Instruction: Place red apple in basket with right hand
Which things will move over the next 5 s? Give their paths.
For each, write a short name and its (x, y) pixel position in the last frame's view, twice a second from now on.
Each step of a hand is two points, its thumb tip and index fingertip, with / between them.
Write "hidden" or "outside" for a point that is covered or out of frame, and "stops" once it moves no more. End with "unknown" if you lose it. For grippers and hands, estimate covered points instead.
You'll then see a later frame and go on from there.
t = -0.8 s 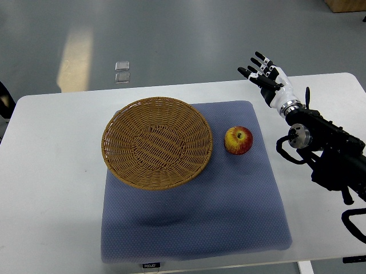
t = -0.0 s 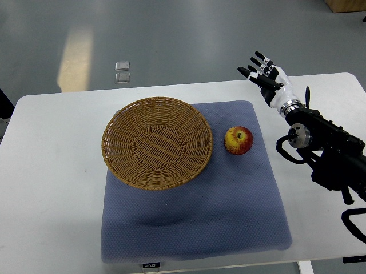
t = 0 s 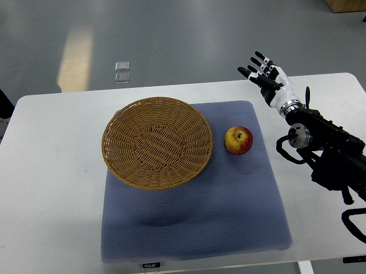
red apple: (238, 140) (238, 140) (238, 140) (238, 140) (238, 140) (238, 140) (238, 140) (238, 140) (238, 140) (237, 142) (236, 128)
black and white robot hand: (238, 69)/(256, 53) (239, 68)/(257, 51) (240, 66)/(257, 49) (238, 55)/(253, 30) (233, 56)/(240, 19) (235, 110)/(214, 72) (249, 140)/(217, 110) (252, 149)/(220, 122) (249, 155)/(218, 129) (244, 155)/(221, 137) (243, 141)/(219, 123)

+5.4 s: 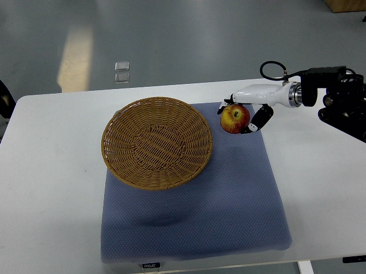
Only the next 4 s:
red apple: (235, 119) (200, 104) (177, 123) (166, 142) (164, 145) stops
black and white robot hand: (242, 132)/(218, 113) (208, 118)/(182, 99) (185, 137)/(159, 118) (175, 153)/(147, 132) (178, 140)/(144, 111) (186, 98)/(164, 64) (211, 39)/(218, 3) (249, 29)/(267, 13) (243, 58)/(259, 49)

